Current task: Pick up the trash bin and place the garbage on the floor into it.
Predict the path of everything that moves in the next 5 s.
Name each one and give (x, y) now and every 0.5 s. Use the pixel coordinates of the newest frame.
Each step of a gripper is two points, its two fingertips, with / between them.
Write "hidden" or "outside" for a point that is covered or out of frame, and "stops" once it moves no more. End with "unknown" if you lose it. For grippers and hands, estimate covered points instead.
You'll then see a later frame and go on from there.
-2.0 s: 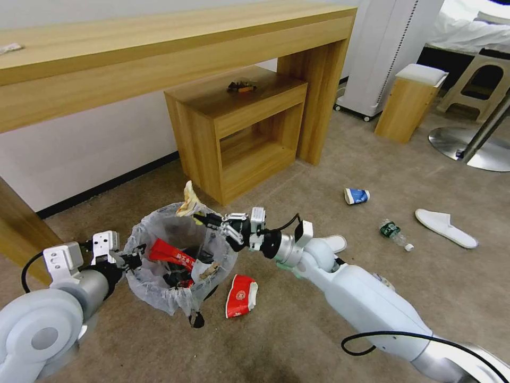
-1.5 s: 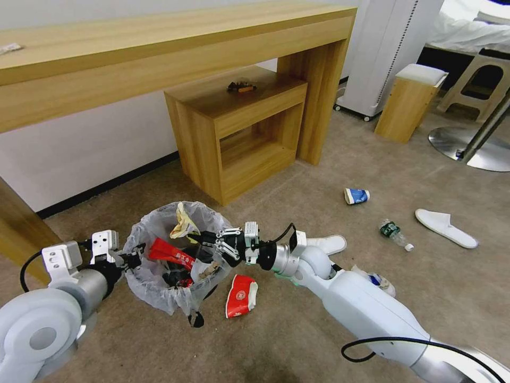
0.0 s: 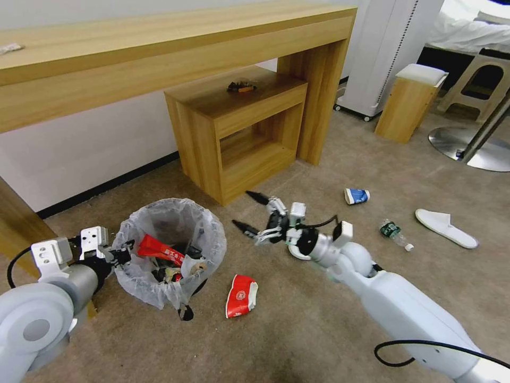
crushed red paper cup: (241, 296) (241, 296) (241, 296) (242, 296) (243, 296) (247, 297) (248, 297) (253, 297) (264, 297) stops
crumpled white and blue plastic bag: hidden hidden (374, 282) (374, 282) (375, 283) (379, 283) (379, 283) (385, 284) (396, 285) stops
robot's right gripper: (250, 193)/(236, 222) (316, 190)/(291, 200) (344, 198)/(315, 206) (339, 202)/(310, 211) (336, 204)/(308, 213) (334, 205)/(306, 214) (331, 206)/(303, 217) (330, 207)/(303, 218) (312, 232)/(287, 242) (307, 267)/(282, 275) (296, 283)/(272, 291)

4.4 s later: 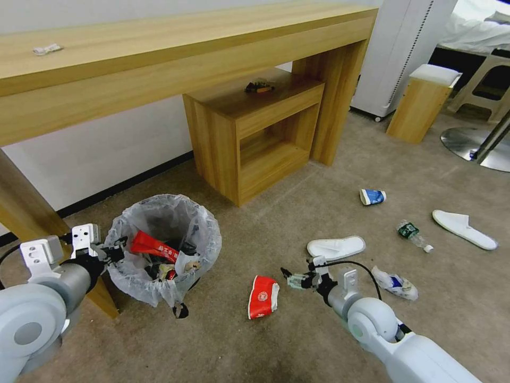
trash bin with plastic liner: (163, 250) (164, 251) (164, 251) (166, 251) (165, 251) (164, 251) (164, 251) (164, 251) (164, 251) (169, 252) (182, 261)
yellowish crumpled paper scrap: (165, 271) (166, 272) (166, 271) (168, 271) (167, 272) (166, 272) (166, 272) (165, 271) (166, 271) (170, 273) (182, 281)
crushed red paper cup: (263, 297) (263, 297) (263, 297) (263, 297) (263, 297) (263, 297) (261, 297) (258, 299) (259, 292) (272, 243) (262, 194)
robot's left gripper: (125, 239)/(126, 239) (126, 240)/(126, 240) (126, 240)/(126, 240) (128, 240)/(128, 240) (127, 240)/(127, 240) (126, 240)/(126, 240) (126, 240)/(127, 240) (126, 240)/(126, 240) (126, 239)/(126, 239) (130, 240)/(130, 240) (146, 247)/(146, 246)
robot's right gripper: (307, 262)/(282, 270) (297, 282)/(273, 289) (289, 291)/(265, 296) (286, 295)/(263, 298) (276, 288)/(254, 294) (274, 295)/(254, 301) (271, 293)/(259, 296) (265, 293)/(265, 293) (267, 289)/(267, 289) (285, 238)/(285, 238) (276, 189)/(276, 189)

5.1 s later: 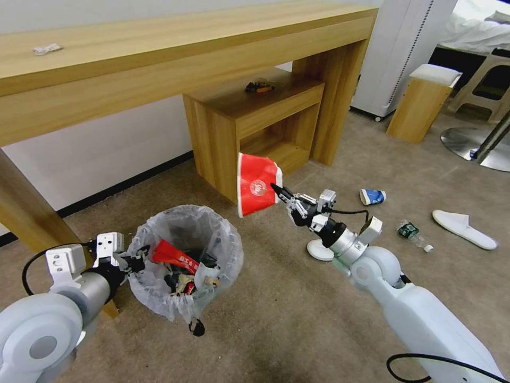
trash bin with plastic liner: (185, 263) (194, 266) (202, 269) (201, 266) (201, 264) (196, 261) (188, 257) (186, 254) stops
yellowish crumpled paper scrap: (185, 283) (193, 284) (202, 286) (200, 285) (199, 284) (194, 282) (186, 277) (184, 274) stops
crushed red paper cup: (258, 184) (226, 198) (194, 212) (198, 230) (202, 248) (201, 257) (194, 253) (191, 250) stops
crumpled white and blue plastic bag: hidden hidden (394, 284) (394, 284) (394, 284) (394, 284) (394, 284) (394, 284) (394, 283) (375, 274) (345, 259)
robot's left gripper: (148, 248)/(148, 248) (166, 251)/(166, 251) (167, 248)/(167, 248) (167, 246)/(167, 246) (166, 246)/(166, 246) (156, 244)/(156, 244) (151, 242)/(151, 242) (147, 240)/(147, 239) stops
robot's right gripper: (272, 185)/(272, 185) (245, 182)/(245, 183) (213, 209)/(213, 210) (219, 221)/(217, 227) (226, 212)/(219, 239) (274, 174)/(257, 196) (367, 157)/(337, 164) (411, 171)/(374, 176) (411, 170)/(374, 175) stops

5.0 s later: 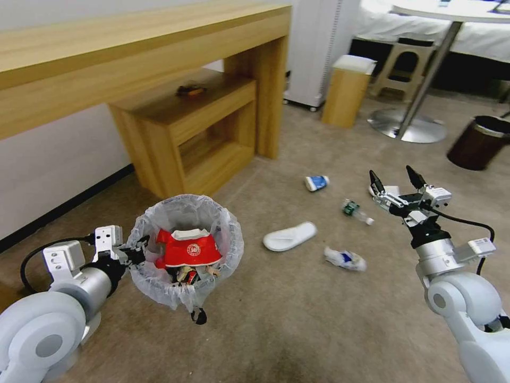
crumpled white and blue plastic bag: (345, 259) (316, 250) (305, 247) (306, 251) (309, 266) (313, 288) (317, 308) stops
robot's right gripper: (408, 168)/(372, 173) (412, 169)/(375, 173) (410, 170)/(374, 173) (408, 171)/(372, 175) (407, 171)/(371, 175) (406, 171)/(370, 175) (406, 170)/(370, 175) (404, 170)/(368, 175) (404, 169)/(369, 175) (368, 199)/(337, 213) (328, 250)/(314, 278)

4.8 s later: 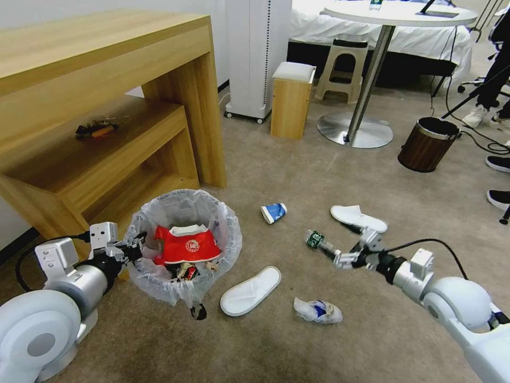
crumpled white and blue plastic bag: (318, 311) (318, 311) (318, 311) (318, 311) (318, 311) (318, 311) (318, 311) (317, 309) (317, 307) (316, 305) (314, 284)
robot's right gripper: (337, 231)/(316, 255) (329, 273)/(322, 306) (333, 294)/(330, 327) (328, 298)/(324, 330) (324, 303)/(319, 333) (328, 303)/(322, 331) (336, 302)/(328, 329) (331, 301)/(323, 327) (330, 305)/(323, 328) (330, 308)/(327, 318) (328, 300)/(328, 300)

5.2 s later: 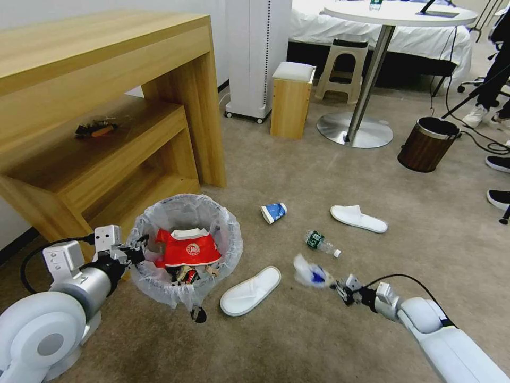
trash bin with plastic liner: (185, 251) (189, 255) (195, 258) (198, 259) (197, 258) (195, 256) (194, 255) (192, 253) (185, 250) (174, 244) (166, 239)
yellowish crumpled paper scrap: (184, 272) (189, 276) (194, 278) (196, 279) (196, 278) (195, 276) (194, 275) (194, 274) hidden hidden hidden
crushed red paper cup: (191, 247) (196, 251) (202, 254) (204, 255) (203, 253) (202, 251) (201, 250) (200, 248) (192, 245) (181, 240) (172, 236)
crumpled white and blue plastic bag: (313, 274) (289, 232) (264, 195) (228, 173) (197, 187) (188, 202) (188, 207) (190, 243) (186, 263) (175, 258) (167, 254)
robot's left gripper: (147, 237)/(147, 237) (151, 240)/(152, 240) (159, 243)/(159, 243) (162, 243)/(162, 243) (160, 242)/(160, 242) (159, 240)/(159, 239) (158, 238)/(158, 238) (158, 237)/(158, 237) (150, 236)/(151, 236) (136, 230)/(136, 230) (127, 228)/(127, 228)
robot's right gripper: (324, 282)/(324, 282) (296, 235)/(296, 235) (270, 214)/(270, 214) (237, 188)/(237, 188) (203, 209)/(203, 209) (202, 226)/(202, 226) (204, 218)/(199, 235) (217, 206)/(207, 244) (233, 192)/(222, 230) (288, 181)/(270, 206) (308, 194)/(289, 217)

